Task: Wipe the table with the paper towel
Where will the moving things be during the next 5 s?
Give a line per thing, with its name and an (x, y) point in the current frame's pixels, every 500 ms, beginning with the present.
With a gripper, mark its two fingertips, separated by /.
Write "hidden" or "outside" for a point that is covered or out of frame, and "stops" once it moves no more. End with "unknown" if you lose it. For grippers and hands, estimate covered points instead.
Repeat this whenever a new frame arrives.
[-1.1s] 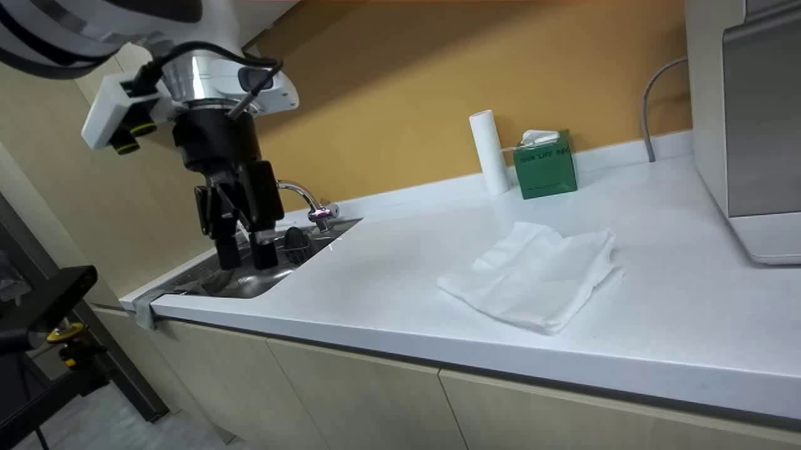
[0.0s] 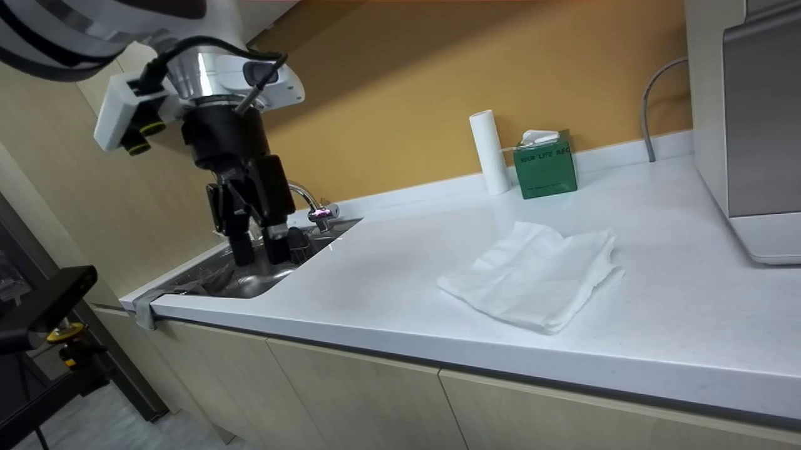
white paper towel: (536, 275) (536, 275) (536, 275) (536, 275) (536, 275) (538, 276) (554, 283) (587, 296) (621, 309) (500, 295) (419, 291)
gripper: (281, 261)/(248, 263) (407, 223)/(367, 227) (484, 232)/(437, 222) (511, 256)/(463, 245) (524, 273)/(477, 263) (533, 290)/(500, 282) (528, 291)/(520, 288) (559, 301)/(558, 300) (581, 316)/(579, 315) (470, 298)/(470, 297) (394, 300)/(394, 300)

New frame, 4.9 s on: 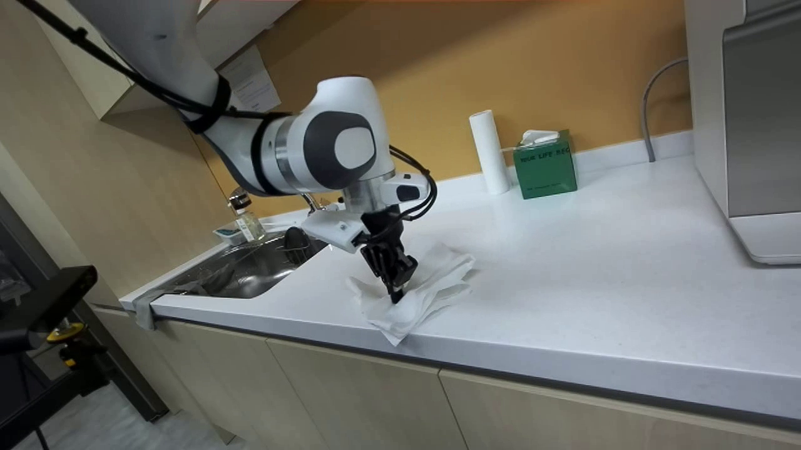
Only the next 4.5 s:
white paper towel: (413, 290) (439, 292) (536, 285) (517, 263) (499, 240) (472, 255) (444, 276) (481, 283) (528, 288) (566, 292)
gripper: (399, 299)/(398, 299) (421, 300)/(421, 300) (508, 294)/(507, 293) (528, 266)/(527, 266) (492, 249)/(491, 249) (438, 258)/(438, 258) (422, 286)/(421, 286) (477, 304)/(476, 304) (530, 306)/(529, 305) (539, 294)/(526, 288)

